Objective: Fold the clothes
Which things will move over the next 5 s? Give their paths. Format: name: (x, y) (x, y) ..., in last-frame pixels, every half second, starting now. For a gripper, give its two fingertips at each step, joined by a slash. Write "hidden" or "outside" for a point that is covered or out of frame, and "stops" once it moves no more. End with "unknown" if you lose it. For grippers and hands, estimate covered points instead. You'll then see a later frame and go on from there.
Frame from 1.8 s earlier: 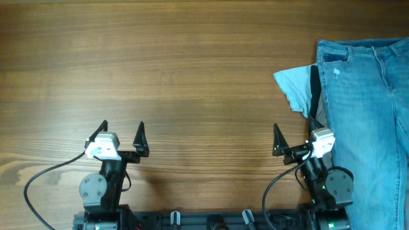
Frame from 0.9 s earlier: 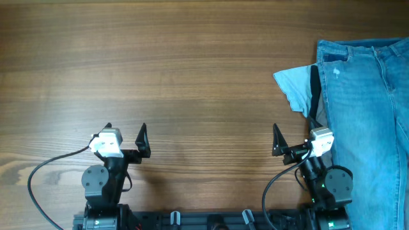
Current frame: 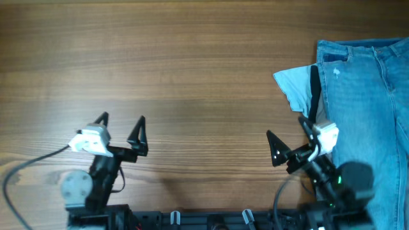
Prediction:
blue jeans: (369, 128) (369, 128) (369, 128) (367, 112) (294, 135) (246, 156) (246, 155) (246, 153) (249, 152) (157, 115) (157, 115)
robot's left gripper: (110, 114)/(143, 118) (106, 79)/(139, 73) (110, 79)/(141, 71) (110, 76)/(139, 68) (23, 77)/(78, 79) (120, 63)/(149, 59) (168, 72)/(171, 73) (130, 62)/(143, 60) (158, 77)/(158, 77) (12, 68)/(25, 57) (66, 66)/(84, 54)
robot's right gripper: (268, 132)/(298, 118) (277, 55)/(308, 61) (319, 65)/(334, 73) (378, 36)/(378, 37) (127, 135)/(146, 114) (248, 70)/(279, 65) (240, 72)/(270, 72) (242, 72)/(273, 73) (243, 77)/(274, 77) (246, 77)/(277, 79) (270, 82)/(271, 82)

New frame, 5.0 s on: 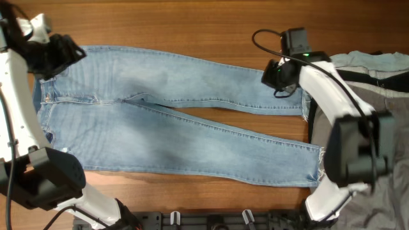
blue jeans: (157, 115) (157, 113) (157, 111) (157, 111) (148, 99) (152, 100) (152, 100) (152, 101) (154, 104) (149, 110) (139, 112)
robot's left gripper: (66, 66)/(84, 54) (72, 77)/(103, 62) (10, 160)/(15, 142) (24, 153)/(24, 151) (24, 151)/(24, 151) (23, 149)/(23, 149) (24, 149)/(24, 149) (24, 149)/(24, 149) outside outside outside
robot's right gripper: (270, 82)/(271, 82) (260, 41)/(261, 42) (275, 68)/(293, 81) (266, 141)/(288, 157) (275, 104)/(276, 106) (302, 134)/(312, 145) (290, 125)/(300, 133) (295, 131)/(296, 132) (334, 112)/(334, 113) (287, 58)/(287, 59) (285, 65)/(285, 66)

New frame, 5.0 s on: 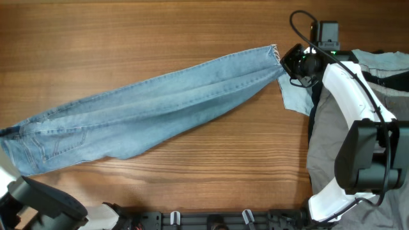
blue jeans: (139, 112) (139, 110) (139, 110) (129, 113) (121, 115) (120, 116) (119, 117) (175, 102) (192, 98) (183, 102) (183, 103)
robot's left gripper: outside outside/(0, 111) (4, 150)/(18, 121) (21, 119)/(21, 119) outside (2, 141)/(4, 136) (43, 127)/(54, 110) (33, 117)/(46, 98) (35, 105)/(52, 87) (42, 106)/(61, 87) (136, 114)/(142, 111)
robot's right gripper: (285, 65)/(285, 66) (272, 36)/(286, 51) (268, 82)/(289, 89) (269, 80)/(289, 89) (270, 75)/(288, 87) (263, 67)/(287, 76) (243, 60)/(250, 62) (323, 16)/(323, 16) (151, 96)/(151, 96) (143, 114)/(159, 106) (221, 102)/(225, 102)

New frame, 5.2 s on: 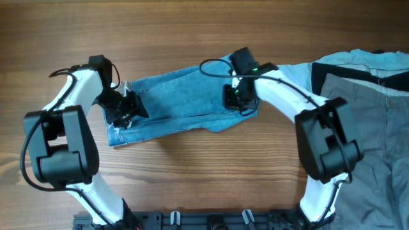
blue jeans: (183, 103) (183, 103) (183, 103) (184, 104) (184, 105) (179, 110) (174, 116) (178, 119) (188, 123) stops
robot's left gripper: (134, 124)/(147, 117) (84, 115)/(105, 95) (92, 123)/(116, 108) (120, 120)/(128, 117) (114, 100)/(115, 99) (124, 110)/(125, 110) (129, 102)/(130, 102) (141, 96)/(142, 96) (192, 113)/(204, 113) (160, 103)/(168, 102) (144, 96)/(157, 94)
robot's right gripper: (226, 106)/(230, 107) (232, 108)/(236, 109) (231, 108)/(237, 110) (230, 107)/(235, 109) (223, 107)/(224, 107) (161, 146)/(161, 146) (206, 109)/(207, 110) (224, 124)/(225, 124) (223, 124)/(224, 124) (236, 93)/(246, 96) (210, 121)/(210, 121)

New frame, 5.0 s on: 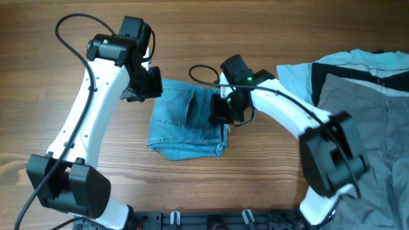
blue jeans: (189, 121) (189, 121) (189, 126) (191, 124) (196, 107) (197, 103) (202, 102) (169, 90) (125, 75) (91, 63) (90, 63)
robot's left gripper: (144, 96)/(157, 94) (166, 128)/(168, 127) (154, 130)/(174, 125) (165, 158)/(172, 154) (139, 122)/(160, 107) (165, 137)/(181, 116) (195, 118)/(195, 117) (112, 51)/(113, 50) (93, 87)/(101, 68) (102, 101)/(133, 97) (96, 128)/(135, 130)
robot's right gripper: (210, 121)/(210, 121) (216, 118)/(218, 118) (205, 143)/(207, 143) (215, 112)/(225, 113) (216, 111)/(228, 112) (207, 121)/(209, 122) (209, 122)/(211, 124) (222, 106)/(224, 107) (222, 108)/(225, 109) (242, 83)/(251, 81) (258, 103)/(293, 92)

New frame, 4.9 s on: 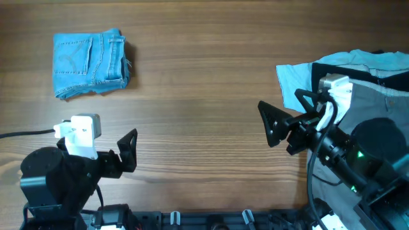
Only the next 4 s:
robot's left gripper: (96, 128)/(135, 131) (96, 129)/(135, 131) (96, 129)/(135, 131) (96, 129)/(135, 131) (96, 129)/(135, 131) (88, 128)/(130, 131) (106, 115)/(143, 123) (120, 119)/(153, 128) (120, 119)/(153, 128)
robot's right gripper: (260, 103)/(295, 91) (255, 102)/(291, 90) (297, 119)/(340, 111) (274, 125)/(308, 118) stops

